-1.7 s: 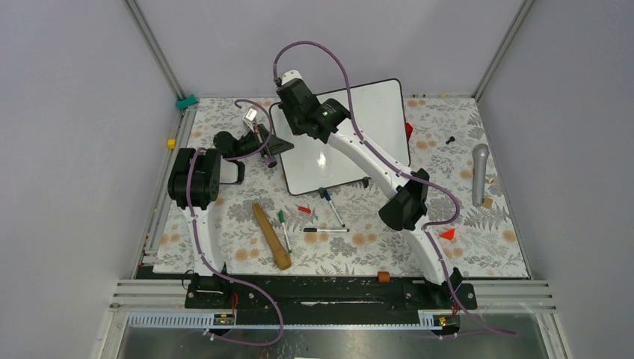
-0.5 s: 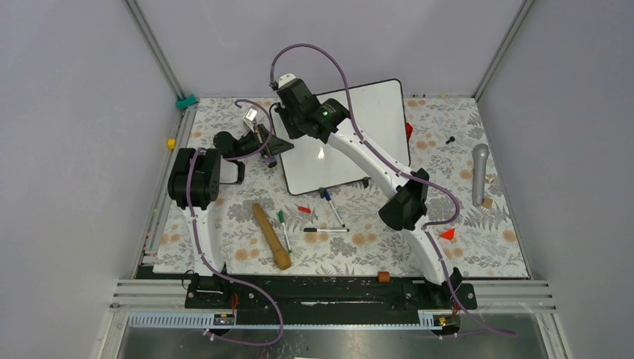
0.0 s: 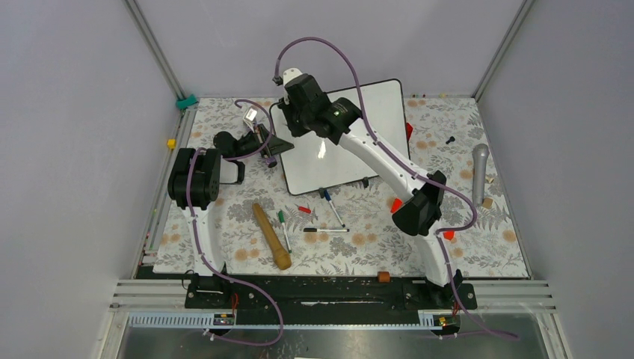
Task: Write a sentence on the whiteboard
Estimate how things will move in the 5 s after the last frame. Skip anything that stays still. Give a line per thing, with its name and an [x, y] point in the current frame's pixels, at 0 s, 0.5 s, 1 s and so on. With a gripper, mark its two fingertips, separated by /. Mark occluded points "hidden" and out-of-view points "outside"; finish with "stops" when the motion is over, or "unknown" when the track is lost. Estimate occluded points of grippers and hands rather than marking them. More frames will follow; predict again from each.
robot's right gripper: [290, 126]/[293, 125] [301, 115]/[303, 114] stops

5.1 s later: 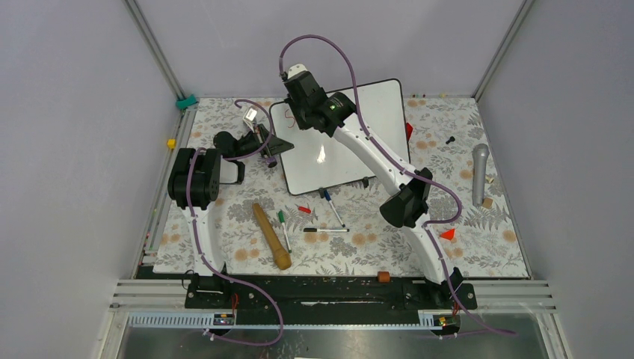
robot's right gripper: [304, 119]/[307, 117] [307, 123]/[309, 122] [307, 124]/[310, 122] [307, 122]/[309, 121] [305, 118]/[308, 116] [306, 117]/[308, 116] [308, 119]/[311, 117] [311, 123]/[314, 122] [312, 119]/[315, 118] [314, 110]/[316, 109] [314, 107]/[316, 105]

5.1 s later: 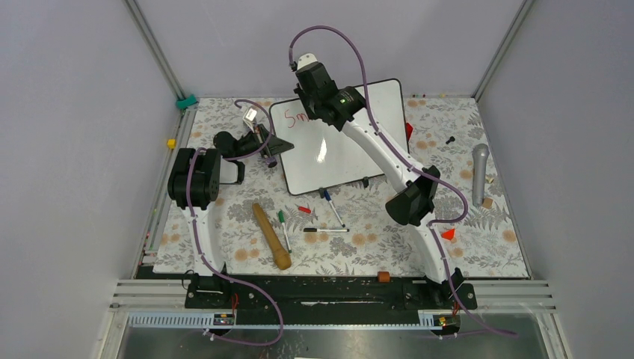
robot's right gripper: [314, 107]/[316, 106] [314, 107]/[316, 106] [316, 104]/[318, 103] [316, 110]/[318, 109] [317, 114]/[319, 113] [319, 121]/[321, 120] [318, 117]/[321, 116] [316, 111]/[318, 109] stops

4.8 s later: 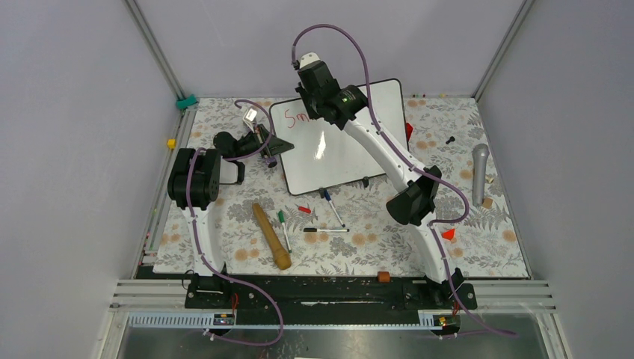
robot's right gripper: [314, 107]/[316, 106] [315, 107]/[317, 105] [313, 108]/[315, 107] [315, 107]/[318, 105] [313, 107]/[316, 106] [320, 105]/[323, 103] [323, 104]/[326, 103] [321, 106]/[324, 105] [326, 120]/[328, 119] [326, 116]/[328, 115] [330, 113]/[332, 112]

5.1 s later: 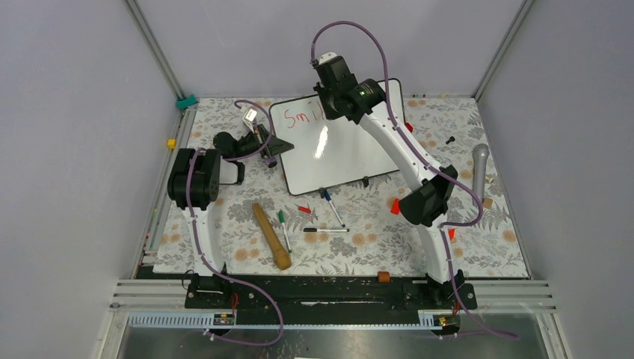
robot's right gripper: [331, 111]/[334, 110] [331, 112]/[334, 111] [332, 112]/[335, 111] [335, 110]/[338, 109] [333, 106]/[336, 105] [331, 110]/[333, 109] [332, 113]/[334, 112] [337, 116]/[340, 115] [342, 116]/[344, 115] [363, 120]/[366, 119] [364, 118]/[366, 117]

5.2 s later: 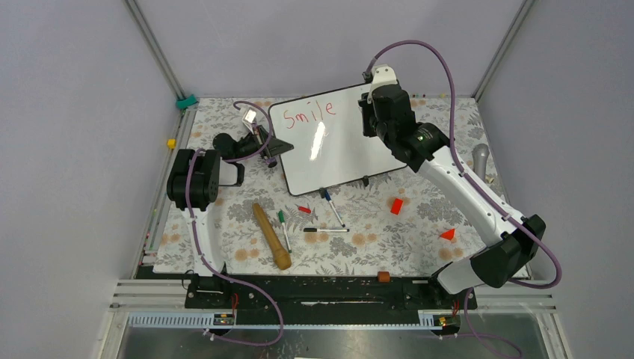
robot's left gripper: [293, 146]/[293, 146] [293, 146]/[293, 146] [293, 146]/[293, 146] [293, 146]/[293, 146] [293, 146]/[293, 146] [293, 146]/[293, 146] [293, 146]/[293, 146] [293, 146]/[293, 146] [296, 150]/[296, 151] [293, 148]/[294, 151] [289, 133]/[290, 137]
robot's right gripper: [366, 117]/[369, 116] [362, 115]/[365, 115] [354, 118]/[356, 118] [347, 115]/[349, 115] stops

